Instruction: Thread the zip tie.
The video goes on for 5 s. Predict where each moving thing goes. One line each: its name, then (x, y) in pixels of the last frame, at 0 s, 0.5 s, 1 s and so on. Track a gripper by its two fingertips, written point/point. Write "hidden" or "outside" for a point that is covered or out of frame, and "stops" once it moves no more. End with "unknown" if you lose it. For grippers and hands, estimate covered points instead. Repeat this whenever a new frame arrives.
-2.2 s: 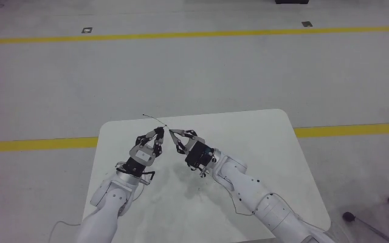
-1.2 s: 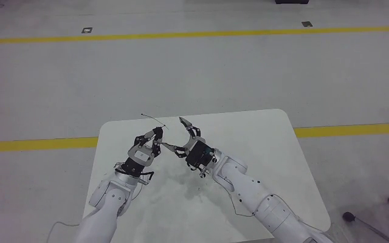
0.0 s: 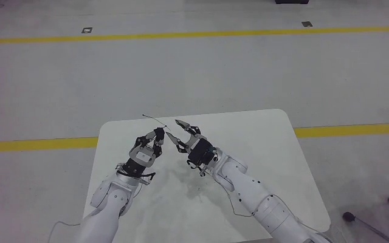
black zip tie: (157, 120) (157, 120) (157, 120) (157, 120) (156, 121) (156, 122) (157, 122) (159, 121) (161, 121) (162, 125) (161, 128)
black zip tie: (157, 131) (157, 131) (157, 131) (157, 131) (157, 131) (156, 131) (156, 130) (155, 129) (154, 128) (152, 125) (148, 124)
left gripper: (160, 128)/(163, 129) (160, 128)/(163, 129) (160, 128)/(162, 129) (160, 128)/(163, 129) (160, 128)/(162, 129) (159, 128)/(162, 129) (159, 127)/(161, 128) (158, 127)/(160, 128) (157, 126)/(159, 127) (155, 124)/(157, 125) (151, 122)/(153, 122)
right gripper: (166, 132)/(175, 120) (166, 131)/(173, 121) (166, 129)/(172, 122) (167, 128)/(170, 123) (167, 128)/(169, 124) (168, 128)/(169, 126) (168, 128)/(168, 127) (168, 130)/(168, 129) (168, 131)/(169, 131) (168, 133)/(169, 133) (168, 135)/(169, 134)

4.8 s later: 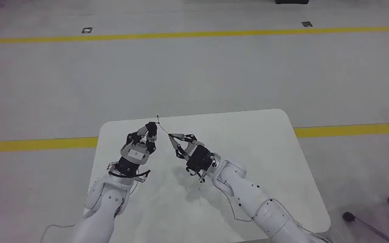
black zip tie: (162, 128) (161, 129) (160, 128) (161, 128) (159, 127) (159, 127) (159, 127) (159, 127) (157, 136) (159, 138) (163, 141)
black zip tie: (150, 124) (146, 123) (145, 123) (145, 123) (143, 124) (143, 125) (143, 125) (143, 125) (143, 134) (146, 136) (150, 140)
left gripper: (152, 122)/(154, 123) (148, 121)/(151, 121) (147, 120)/(149, 121) (146, 120)/(149, 121) (145, 121)/(147, 121) (145, 121)/(147, 122) (145, 121)/(147, 122) (145, 121)/(147, 122) (145, 131)/(148, 131) (147, 132)/(150, 133) (151, 137)/(153, 137)
right gripper: (168, 134)/(169, 134) (168, 136)/(168, 135) (167, 137)/(168, 136) (168, 137)/(168, 137) (165, 142)/(178, 126) (164, 149)/(185, 120) (186, 144)/(211, 119) (210, 138)/(235, 120) (210, 138)/(235, 120) (213, 138)/(238, 121) (225, 139)/(251, 123)

